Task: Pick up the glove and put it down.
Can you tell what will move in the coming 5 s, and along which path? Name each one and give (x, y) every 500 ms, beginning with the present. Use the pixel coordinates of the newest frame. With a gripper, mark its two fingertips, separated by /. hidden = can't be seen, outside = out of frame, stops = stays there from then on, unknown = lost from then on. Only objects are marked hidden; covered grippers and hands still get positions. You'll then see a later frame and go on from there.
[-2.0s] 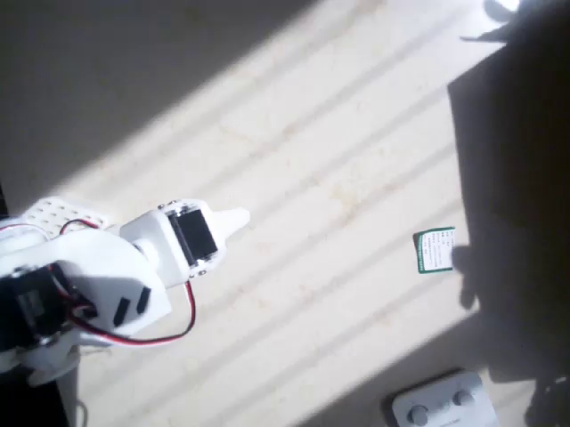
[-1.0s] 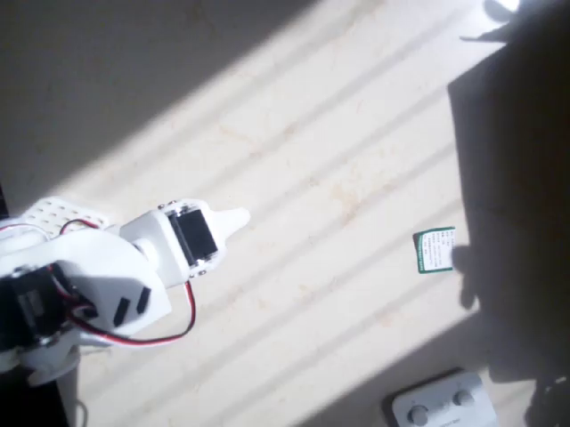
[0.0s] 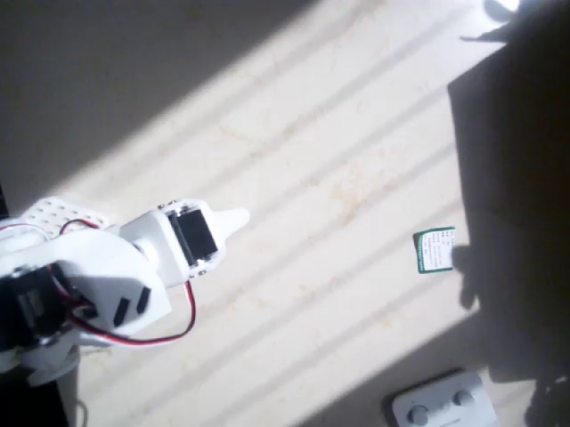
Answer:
gripper: (240, 218)/(240, 218) (240, 218)/(240, 218) (251, 220)/(251, 220) (357, 182)/(357, 182) outside outside outside outside outside outside outside

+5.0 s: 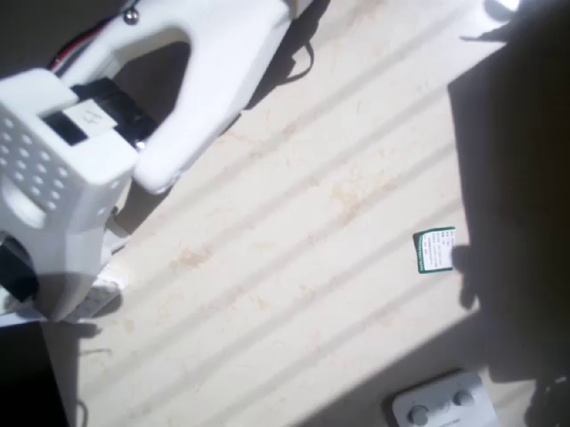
white work glove: hidden (537, 36) (529, 159) (487, 233) (468, 264) (468, 262) (468, 261) hidden (468, 261) stops
gripper: outside outside (520, 223)/(525, 222) (472, 300)/(476, 300) (434, 286)/(438, 285) (432, 285)/(454, 284) (442, 299)/(488, 297) (475, 171)/(534, 147) (449, 143)/(493, 125) (450, 143)/(450, 142) (450, 142)/(451, 142)

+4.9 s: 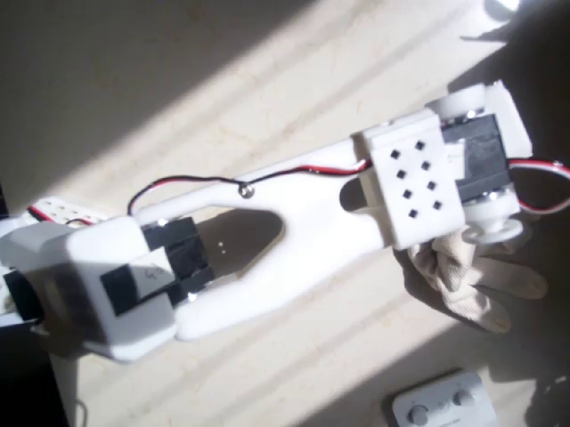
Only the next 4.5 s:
gripper: (450, 142)/(451, 142) (480, 136)/(481, 136) (497, 157)/(498, 157) (334, 204)/(334, 204) (291, 211)/(291, 211) (286, 210)/(286, 210) (265, 213)/(265, 213) (233, 220)/(233, 220) stops

